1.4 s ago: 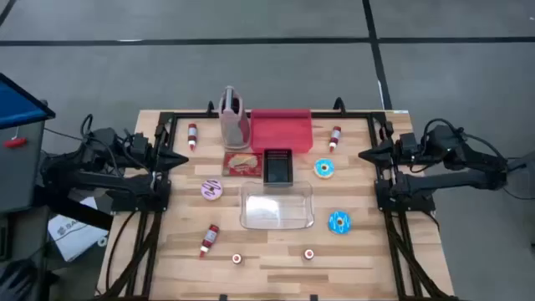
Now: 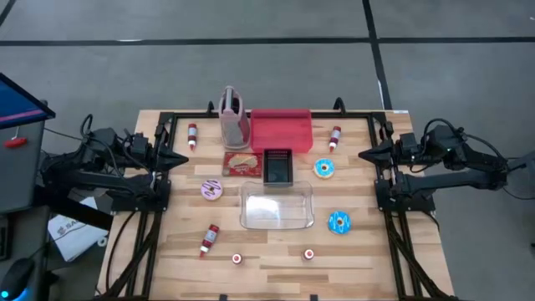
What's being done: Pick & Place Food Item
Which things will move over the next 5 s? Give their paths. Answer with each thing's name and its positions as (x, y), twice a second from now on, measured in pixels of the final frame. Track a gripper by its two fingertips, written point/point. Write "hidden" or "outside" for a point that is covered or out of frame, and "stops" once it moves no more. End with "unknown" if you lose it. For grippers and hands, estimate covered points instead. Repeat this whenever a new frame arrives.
robot's left gripper: (191, 160)/(191, 160) (188, 145)/(188, 145) (155, 112)/(155, 112) (195, 121)/(195, 121) (197, 114)/(197, 114) (182, 102)/(181, 102) (197, 88)/(201, 91) (179, 129)/(185, 129) (184, 144)/(191, 142) (180, 138)/(191, 137) (185, 141)/(198, 141)
robot's right gripper: (358, 154)/(358, 154) (358, 154)/(358, 154) (359, 150)/(359, 150) (374, 127)/(374, 127) (397, 121)/(397, 121) (395, 120)/(395, 120) (411, 102)/(410, 101) (407, 98)/(403, 93) (410, 95)/(405, 90) (417, 91)/(411, 86) (416, 90)/(410, 85)

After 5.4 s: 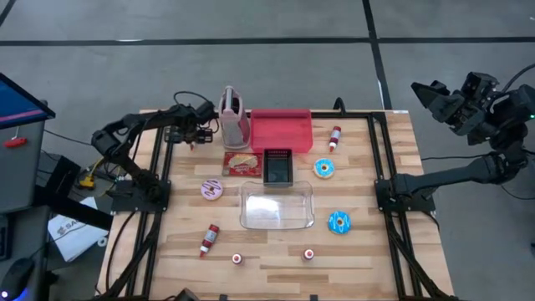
red sauce bottle: (192, 135) (192, 135) (189, 133) (185, 130) (189, 135) (219, 165) (257, 193) (269, 193) (267, 197) stops
robot's left gripper: (182, 141)/(195, 141) (183, 146)/(195, 146) (186, 145)/(194, 144) (187, 145)/(192, 145) (183, 148)/(188, 147) (213, 178)/(215, 181) (256, 197)/(257, 202) stops
robot's right gripper: (417, 89)/(411, 84) (409, 90)/(403, 85) (406, 90)/(400, 85) (403, 92)/(397, 86) (399, 96)/(392, 90) (405, 99)/(396, 92) (404, 107)/(394, 101) (401, 122)/(390, 114) stops

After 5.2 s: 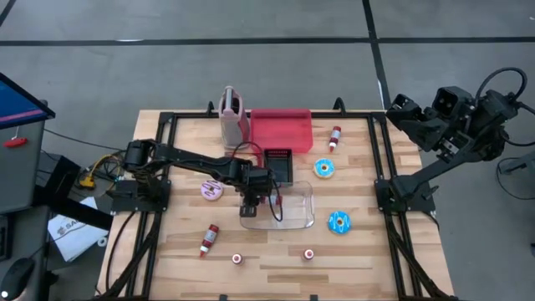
red sauce bottle: (209, 239) (209, 239) (209, 239) (209, 239) (209, 239) (209, 239) (209, 239) (209, 239) (214, 238) (222, 208) (243, 168)
robot's left gripper: (258, 197)/(257, 203) (259, 196)/(258, 203) (261, 185)/(261, 196) (213, 191)/(217, 199) (190, 224)/(202, 233) (196, 248)/(211, 256) (195, 249)/(209, 254) (200, 247)/(211, 252) (206, 249)/(211, 251) (216, 217)/(219, 220) (242, 175)/(243, 180)
robot's right gripper: (400, 122)/(388, 114) (399, 123)/(388, 114) (399, 123)/(388, 114) (401, 121)/(389, 113) (404, 119)/(392, 111) (410, 115)/(398, 107) (421, 108)/(407, 100) (417, 103)/(404, 96) (414, 100)/(402, 92) (415, 99)/(404, 90) (421, 96)/(410, 87)

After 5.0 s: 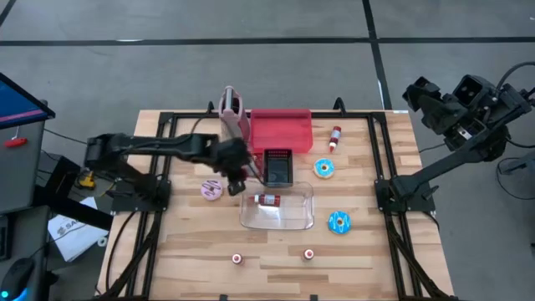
red sauce bottle: (245, 166) (273, 171) (272, 183) (270, 195) (268, 207) (267, 214) (267, 222) stops
robot's left gripper: (244, 174)/(245, 180) (264, 174)/(265, 179) (265, 196)/(265, 202) (260, 205)/(260, 210) (258, 204)/(258, 212) (263, 194)/(263, 201) (226, 198)/(227, 206) (213, 238)/(213, 247) (229, 250)/(227, 263) (237, 249)/(234, 263) (238, 252)/(236, 265)

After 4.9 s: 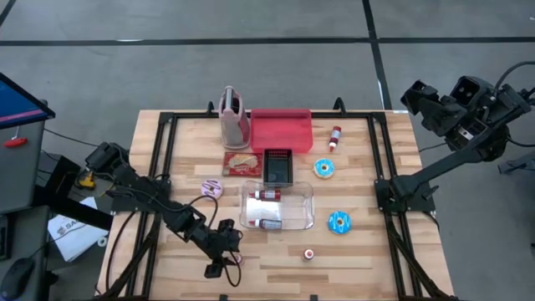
red sauce bottle: (237, 259) (237, 258) (233, 248) (227, 215) (256, 206) (269, 204) (261, 206) (257, 207) stops
robot's left gripper: (238, 252)/(236, 265) (241, 254)/(239, 266) (238, 251)/(237, 257) (230, 202)/(230, 208) (275, 181)/(275, 185) (271, 198)/(272, 204) (267, 195)/(269, 201) (266, 188)/(269, 199) (235, 139)/(241, 150) (215, 122)/(223, 135) (218, 124)/(226, 139)
robot's right gripper: (420, 101)/(408, 92) (416, 100)/(405, 92) (414, 97)/(404, 89) (414, 97)/(404, 89) (412, 97)/(403, 89) (405, 101)/(396, 94) (404, 102)/(396, 94) (403, 105)/(394, 97) (346, 169)/(348, 164) (337, 241)/(337, 238) (319, 265)/(319, 254)

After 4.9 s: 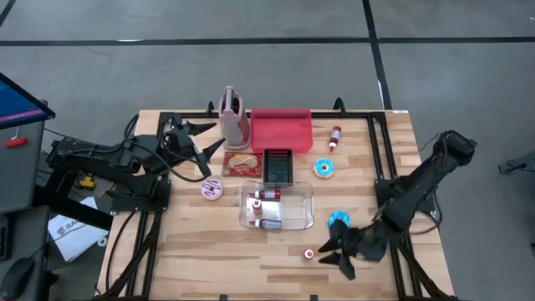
red sauce bottle: (308, 254) (308, 254) (308, 254) (307, 253) (300, 232) (294, 209) (292, 194) stops
robot's left gripper: (218, 124)/(226, 138) (221, 133)/(227, 148) (230, 144)/(237, 159) (230, 155)/(236, 168) (230, 161)/(235, 172) (229, 160)/(234, 170) (228, 155)/(234, 166) (227, 151)/(234, 162) (224, 137)/(232, 145) (226, 123)/(234, 130) (225, 120)/(233, 126)
robot's right gripper: (320, 263)/(320, 254) (314, 265)/(315, 250) (302, 261)/(303, 246) (303, 258)/(304, 250) (293, 234)/(295, 225) (281, 196)/(283, 188) (286, 197)/(289, 190) (284, 190)/(289, 180) (321, 139)/(331, 134) (335, 132)/(344, 134) (332, 139)/(339, 141)

